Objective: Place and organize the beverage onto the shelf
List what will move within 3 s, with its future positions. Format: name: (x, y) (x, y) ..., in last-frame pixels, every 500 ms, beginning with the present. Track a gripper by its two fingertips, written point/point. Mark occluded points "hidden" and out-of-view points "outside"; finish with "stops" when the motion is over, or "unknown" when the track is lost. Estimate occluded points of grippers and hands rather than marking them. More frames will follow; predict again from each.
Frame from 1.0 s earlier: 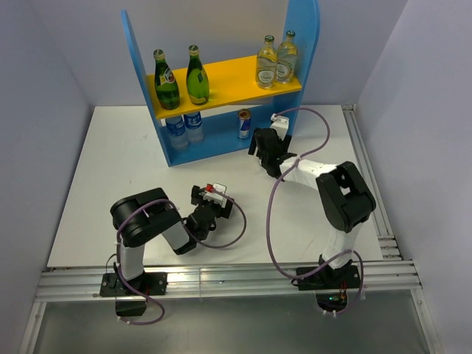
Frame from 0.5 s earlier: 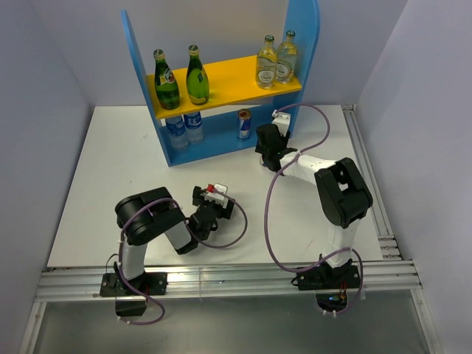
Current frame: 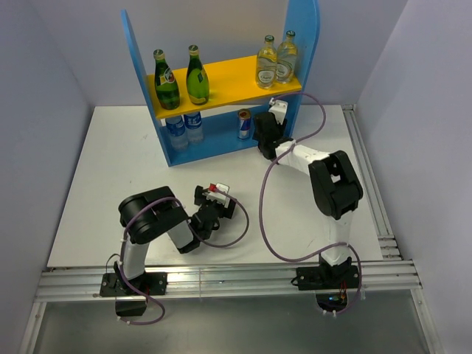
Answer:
robot's left gripper: (209, 189)/(231, 197) (212, 188)/(234, 196) (214, 187)/(236, 195) (214, 187)/(236, 195) (215, 187)/(237, 195) (215, 187)/(237, 195) (199, 149)/(228, 155)
robot's right gripper: (262, 130)/(275, 134) (262, 115)/(275, 120) (267, 109)/(281, 118) (267, 107)/(284, 119) (263, 114)/(283, 122) (266, 122)/(287, 129) (293, 120)/(318, 124)

